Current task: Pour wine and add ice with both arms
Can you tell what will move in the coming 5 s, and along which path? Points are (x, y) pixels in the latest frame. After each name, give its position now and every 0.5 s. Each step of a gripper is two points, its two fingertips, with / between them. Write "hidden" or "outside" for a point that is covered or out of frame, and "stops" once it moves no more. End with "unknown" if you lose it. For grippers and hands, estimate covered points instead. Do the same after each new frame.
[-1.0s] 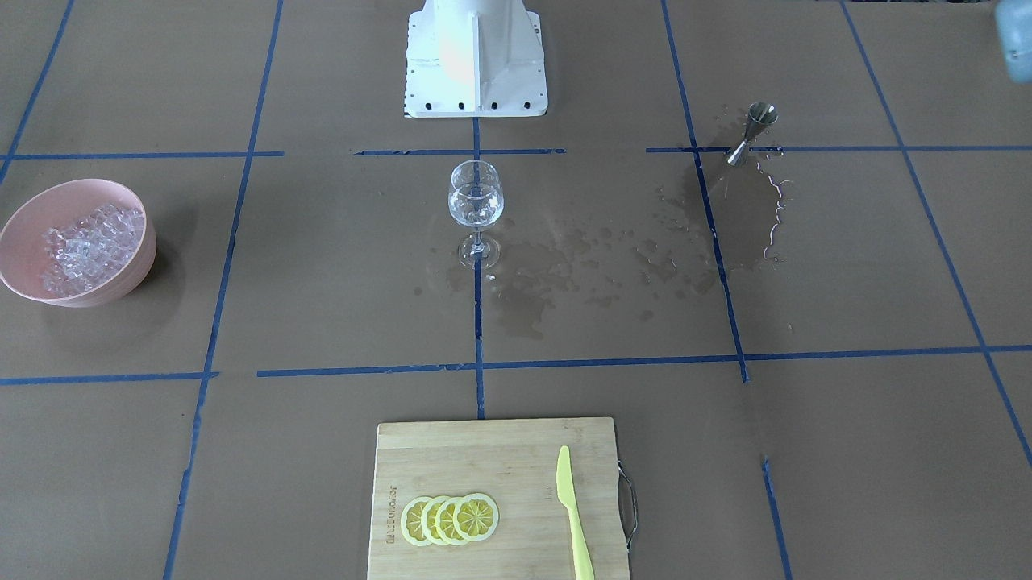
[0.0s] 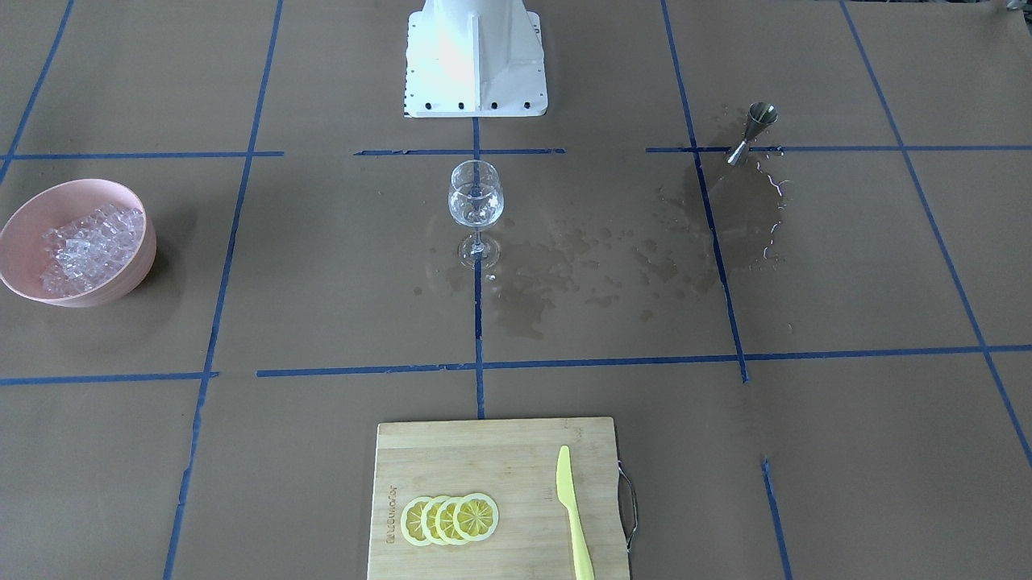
clear ice cube: (81, 248) (81, 248) (81, 248) (81, 248) (97, 245) (146, 236) (194, 227) (317, 195) (449, 163) (478, 172) (476, 201)
robot's right gripper: outside (57, 256)/(2, 266) (110, 242)/(58, 249) (101, 244)/(56, 247) (96, 245)/(66, 248) (99, 245)/(84, 247) (159, 229)/(142, 231) (347, 191)/(330, 191) (480, 160)/(463, 160) (497, 167)/(476, 166) (456, 173)/(392, 171)

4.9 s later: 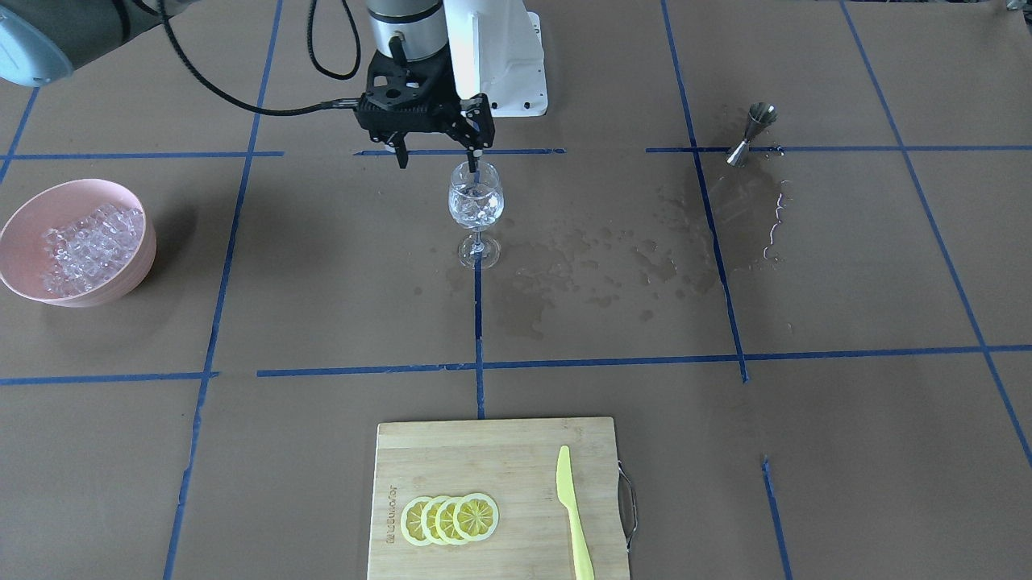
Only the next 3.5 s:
robot's left gripper: outside outside outside outside/(1028, 192) outside/(1009, 193) outside/(1009, 192) outside/(1014, 201) outside/(1024, 196)
robot's right gripper: (471, 170)/(408, 166) (315, 211)/(245, 210) (91, 242)/(7, 243) outside outside outside outside outside

